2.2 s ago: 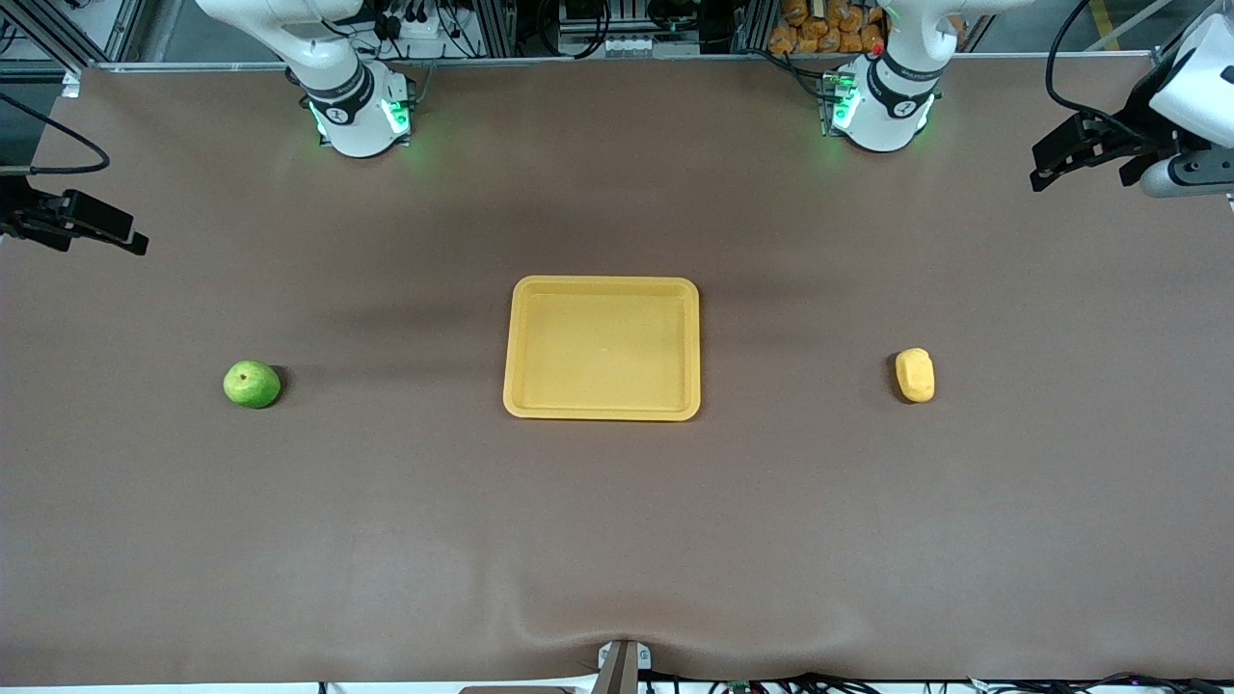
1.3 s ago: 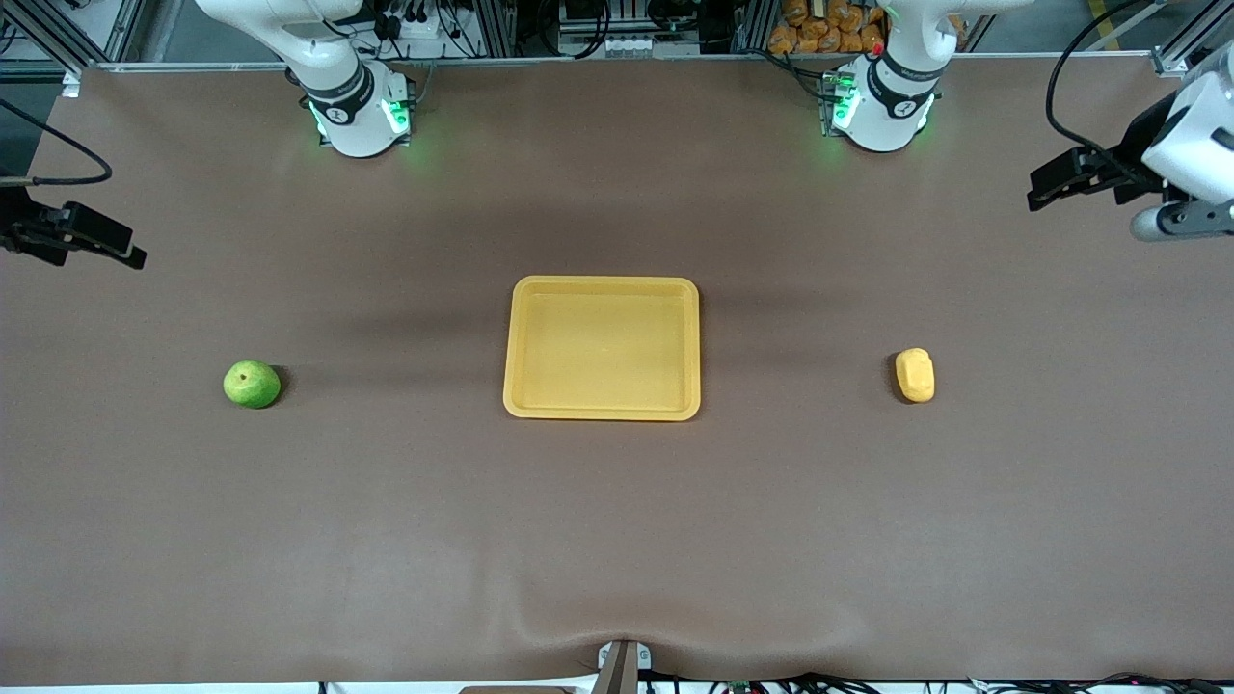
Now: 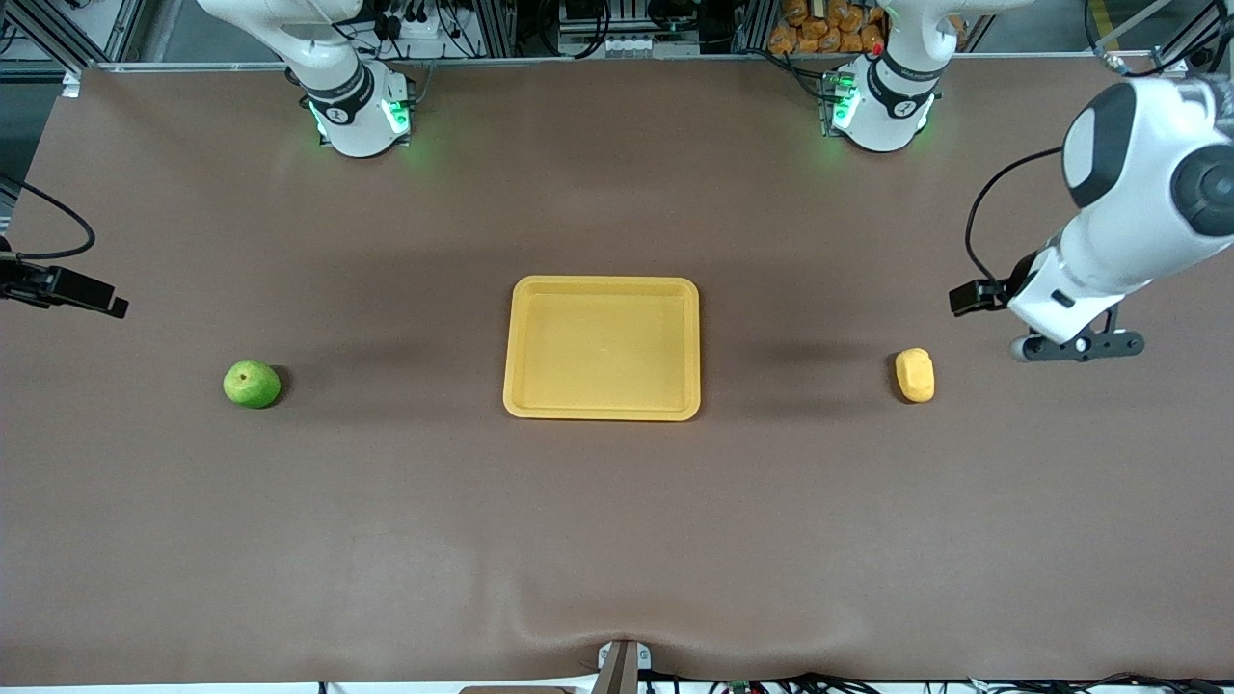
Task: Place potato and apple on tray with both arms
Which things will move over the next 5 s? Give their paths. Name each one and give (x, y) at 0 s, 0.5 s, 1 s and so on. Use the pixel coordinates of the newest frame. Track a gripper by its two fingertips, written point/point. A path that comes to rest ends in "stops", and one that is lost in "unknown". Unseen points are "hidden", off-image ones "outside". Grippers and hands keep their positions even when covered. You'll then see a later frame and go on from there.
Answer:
yellow potato: (916, 374) (916, 374) (916, 374) (916, 374) (916, 374) (916, 374) (917, 375) (920, 377) (907, 373) (868, 360) hidden
robot's left gripper: (963, 316)/(1031, 311) (934, 347)/(996, 344) (910, 361)/(967, 360) (901, 371)/(956, 367) (910, 383)/(963, 377) (908, 384)/(960, 378) (904, 386)/(949, 380) (909, 387)/(937, 382) (906, 380)/(935, 377) (857, 371)/(887, 371) (783, 364)/(815, 368)
robot's right gripper: (55, 302)/(124, 310) (43, 350)/(110, 361) (59, 415)/(123, 427) (105, 425)/(166, 435) (171, 406)/(227, 412) (217, 365)/(269, 366) (237, 344)/(287, 344) (229, 354)/(280, 353) (196, 380)/(249, 371) (213, 385)/(263, 378) (227, 378)/(275, 372)

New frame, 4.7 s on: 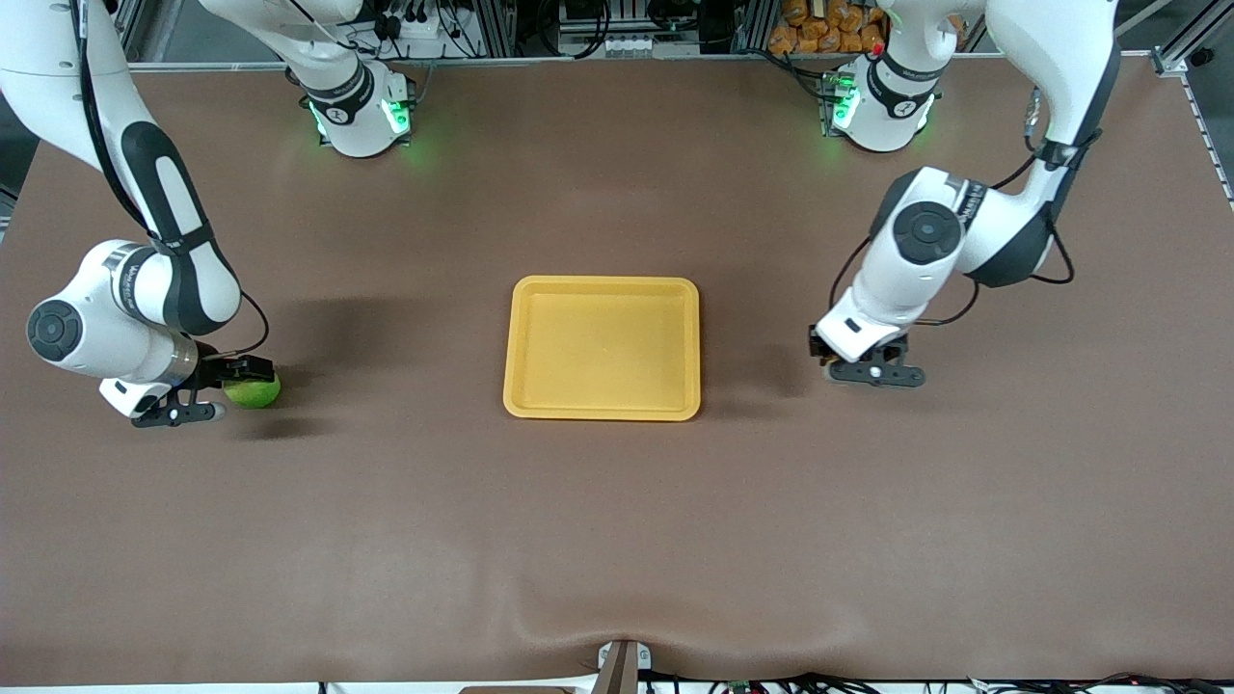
green apple: (251, 384) (253, 386) (258, 387) (272, 402) (328, 404) (378, 399) hidden hidden hidden hidden hidden
yellow potato: (835, 355) hidden hidden (667, 347) stops
robot's left gripper: (828, 366)/(859, 369) (746, 365)/(777, 369) (674, 357)/(704, 358) (650, 356)/(679, 357) (648, 356)/(675, 355) (653, 356)/(681, 355) (658, 357)/(685, 356) (650, 359)/(697, 358) (706, 379)/(764, 372) (826, 366)/(895, 352) (911, 336)/(986, 316)
robot's right gripper: (221, 382)/(269, 376) (234, 378)/(275, 373) (238, 383)/(279, 375) (257, 405)/(295, 385) (293, 417)/(325, 383) (404, 403)/(421, 360) (494, 372)/(497, 328) (515, 366)/(514, 322) (530, 367)/(528, 325) (534, 366)/(531, 318) (530, 363)/(526, 314)

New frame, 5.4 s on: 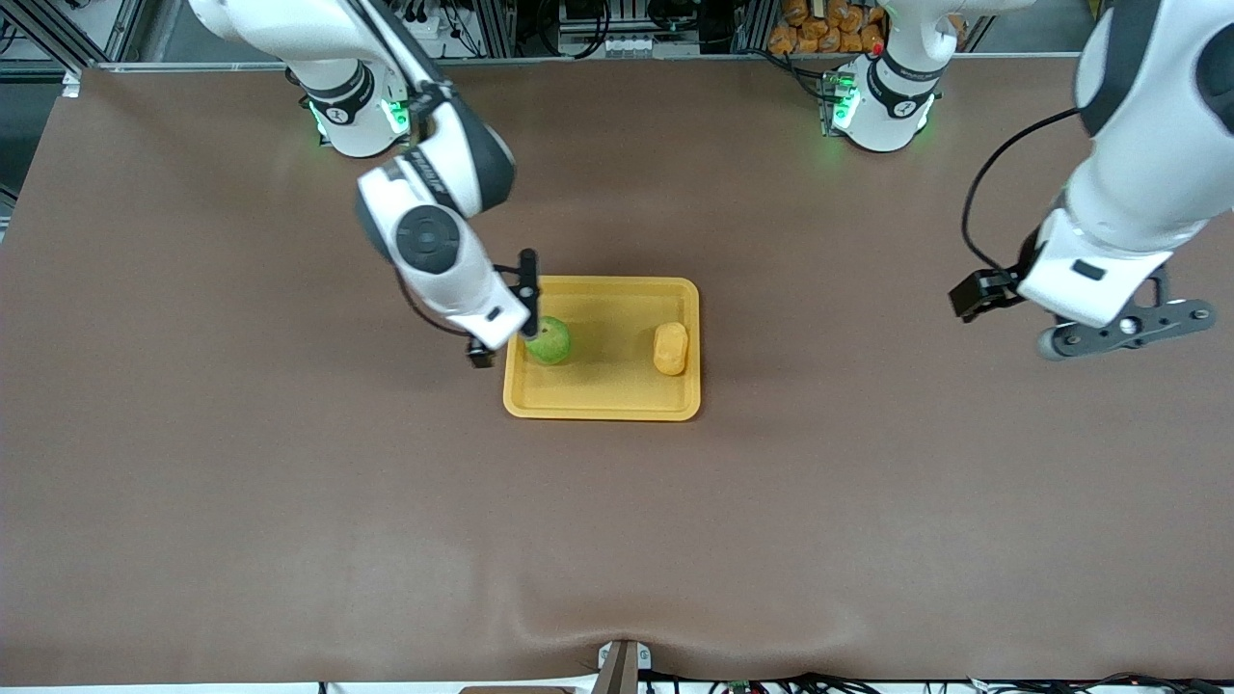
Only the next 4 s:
robot's left gripper: (977, 320)/(1060, 301) (1021, 311)/(1108, 302) (1040, 290)/(1133, 285) (1066, 276)/(1157, 270) (1056, 229)/(1147, 223) (1046, 213)/(1133, 209) (1050, 210)/(1138, 206) (1049, 205)/(1136, 201) (1057, 202)/(1144, 197)
robot's right gripper: (486, 352)/(486, 299) (345, 398)/(374, 348) (255, 440)/(308, 411) (207, 464)/(259, 452) (220, 466)/(265, 463) (203, 420)/(253, 417) (155, 336)/(215, 333) (154, 265)/(226, 257) (108, 237)/(181, 237)

